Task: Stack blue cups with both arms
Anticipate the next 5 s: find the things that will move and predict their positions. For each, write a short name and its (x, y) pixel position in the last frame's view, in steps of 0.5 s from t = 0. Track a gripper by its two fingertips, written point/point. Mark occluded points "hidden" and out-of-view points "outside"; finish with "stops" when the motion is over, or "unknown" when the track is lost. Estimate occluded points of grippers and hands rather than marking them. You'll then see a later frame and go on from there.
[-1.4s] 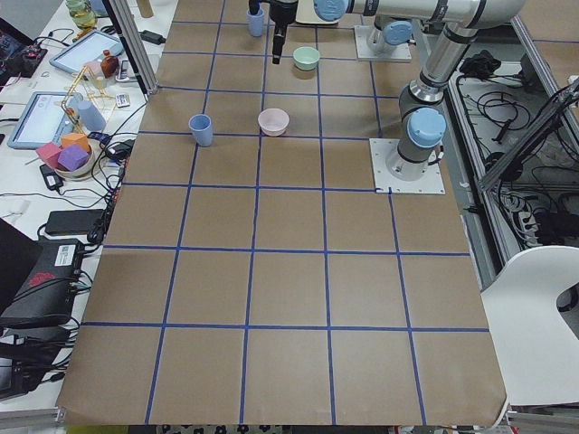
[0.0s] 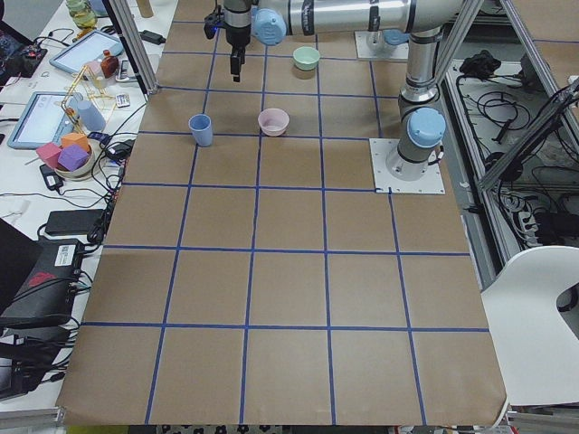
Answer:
blue cup: (201, 130) (201, 130) (201, 130) (207, 118) (215, 100) (245, 92) (276, 83) (286, 81) (288, 81) stops
robot's left gripper: (237, 83)/(241, 66) (208, 105)/(213, 89) (201, 118)/(207, 104) (204, 117)/(205, 114) (217, 88)/(217, 88) (254, 69)/(254, 68) (281, 69)/(281, 68) (286, 69)/(286, 69) (276, 68)/(275, 57) (253, 69)/(253, 52) (265, 51)/(266, 33)

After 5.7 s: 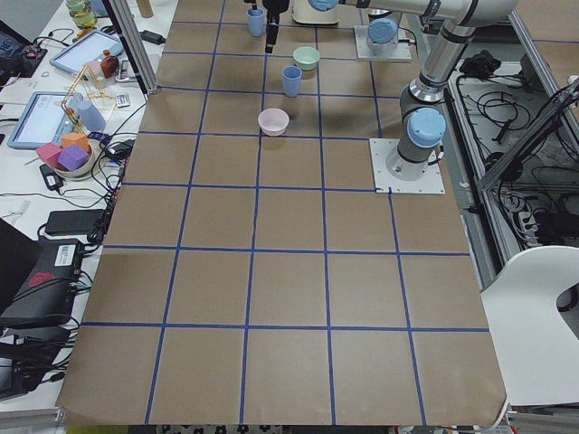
blue cup: (255, 22) (255, 22) (257, 22) (262, 23) (267, 24) (279, 40) (290, 55) (291, 62) (292, 68) stops
robot's right gripper: (256, 11)/(258, 1) (256, 17)/(258, 9) (257, 14)/(257, 13) (258, 5)/(258, 5) (271, 18)/(271, 17) (292, 40)/(292, 39) (293, 49)/(293, 48) (294, 53)/(294, 52) (293, 57)/(293, 54) (275, 30)/(274, 18) outside

